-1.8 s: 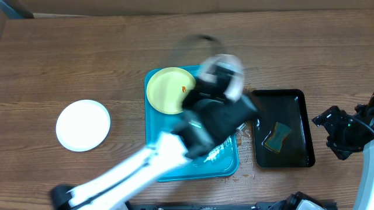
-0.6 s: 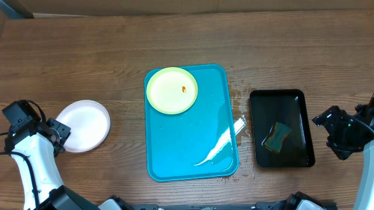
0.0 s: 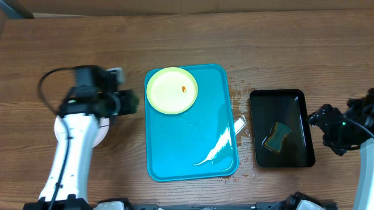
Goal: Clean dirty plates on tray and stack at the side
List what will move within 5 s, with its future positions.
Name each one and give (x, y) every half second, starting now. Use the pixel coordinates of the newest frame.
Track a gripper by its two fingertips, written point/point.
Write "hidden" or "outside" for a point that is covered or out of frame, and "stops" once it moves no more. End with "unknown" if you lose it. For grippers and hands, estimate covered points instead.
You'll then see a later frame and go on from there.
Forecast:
yellow plate: (172, 90) (172, 90) (178, 98) (185, 118) (186, 122) stops
robot's left gripper: (125, 102)/(138, 100) (142, 96)/(152, 95) (154, 100)/(155, 100) (161, 124)/(161, 124) (158, 128)/(169, 127) (156, 122)/(170, 121) (154, 122)/(171, 121) (152, 122)/(171, 121) stops
robot's right gripper: (307, 119)/(323, 139) (287, 118)/(306, 134) (286, 118)/(306, 134) (284, 122)/(301, 136) (280, 133)/(291, 142) (276, 135)/(277, 135) (273, 137)/(283, 144) (272, 144)/(272, 144) (278, 128)/(292, 139) (280, 137)/(280, 137) (276, 133)/(287, 141)

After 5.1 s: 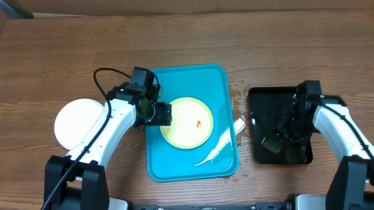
green and yellow sponge: (276, 139) (275, 139) (275, 140) (274, 138) (264, 127) (207, 118) (192, 124) (204, 128) (228, 125) (254, 116) (271, 135)
robot's left gripper: (150, 120)/(171, 119) (148, 116)/(169, 115) (154, 119)/(166, 119) (161, 121)/(161, 121) (161, 123)/(161, 123) (161, 124)/(161, 124) stops
robot's right gripper: (275, 134)/(285, 141) (276, 142)/(276, 142) (276, 142)/(276, 142) (277, 145)/(277, 145) (270, 123)/(270, 123) (209, 121)/(209, 121) (189, 127)/(189, 127) (210, 129)/(210, 129) (229, 123)/(229, 123) (258, 113)/(258, 113) (272, 130)/(276, 133)

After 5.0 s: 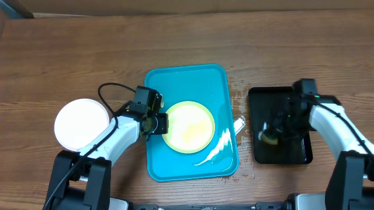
yellow plate: (188, 127) (194, 125) (225, 102) (266, 85) (273, 90) (272, 91) (266, 93) (245, 99) (201, 105) (123, 112) (81, 125)
robot's left gripper: (163, 126)/(163, 126) (164, 129)/(164, 129) (203, 84)/(203, 84) (241, 79)/(241, 79) (258, 81)/(258, 81) (265, 85)/(265, 85) (260, 85)/(260, 85) (247, 89)/(247, 89) (151, 99)/(152, 99) (68, 123)/(68, 123) (58, 142)/(65, 132)
robot's right gripper: (272, 130)/(276, 133) (295, 118)/(301, 129) (299, 119)/(305, 130) (298, 122)/(304, 133) (300, 123)/(306, 134) stops

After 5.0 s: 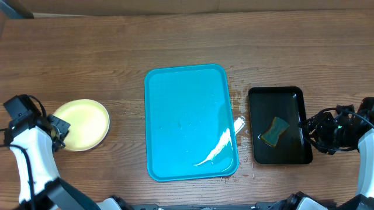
robot's left gripper: (58, 141)/(63, 133) (75, 109)/(90, 96) (117, 115)/(150, 120) (116, 115)/(149, 121) (118, 114)/(150, 119) (120, 111)/(151, 115) (123, 110)/(153, 112) (127, 110)/(156, 110) (119, 112)/(150, 115) (116, 109)/(149, 118) (120, 122)/(150, 129)
robot's right gripper: (299, 125)/(305, 137) (292, 119)/(302, 132) (262, 135)/(279, 132) (259, 133)/(279, 133) (263, 120)/(292, 109) (256, 133)/(284, 120) (253, 131)/(280, 116) stops

